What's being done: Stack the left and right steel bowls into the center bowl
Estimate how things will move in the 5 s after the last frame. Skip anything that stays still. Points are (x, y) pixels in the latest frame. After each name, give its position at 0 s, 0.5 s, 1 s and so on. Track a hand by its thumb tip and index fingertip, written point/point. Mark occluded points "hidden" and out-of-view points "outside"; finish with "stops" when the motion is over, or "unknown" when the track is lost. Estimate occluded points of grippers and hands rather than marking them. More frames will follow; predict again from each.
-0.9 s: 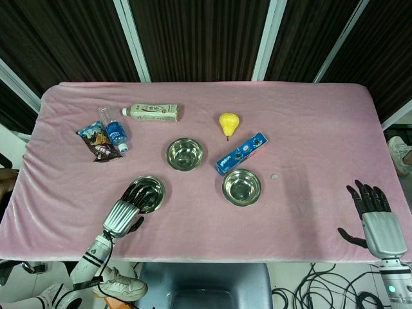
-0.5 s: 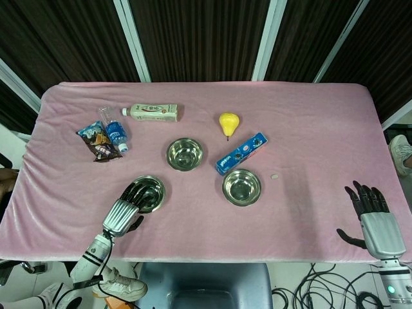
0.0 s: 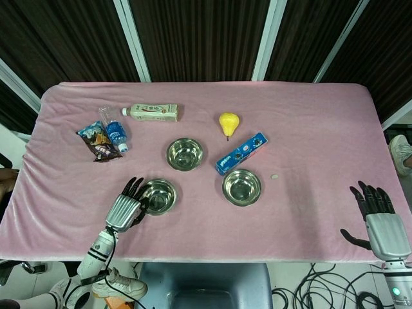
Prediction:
steel bowl: (158, 197) (167, 182) (192, 175) (182, 156) stops
steel bowl: (241, 187) (241, 187) (241, 187) (241, 187) (241, 187) (241, 187) (242, 186) (247, 182) (243, 167) (218, 148) (191, 148)
left robot hand: (147, 200)/(150, 185) (158, 192)/(162, 173) (184, 183)/(187, 166) (173, 166)/(177, 149) (162, 175)/(171, 148) (118, 186)/(125, 157) (80, 196)/(80, 166) (76, 197)/(75, 166) (71, 197)/(68, 166) (63, 197)/(57, 166) (58, 197)/(51, 166)
right robot hand: (341, 230)/(351, 187) (344, 229)/(359, 185) (382, 229)/(400, 183) (391, 234)/(410, 187) (378, 232)/(396, 186) (325, 222)/(331, 181) (265, 209)/(259, 181) (252, 201)/(245, 171) (237, 184)/(229, 151) (210, 162)/(199, 128) (182, 165)/(167, 132)

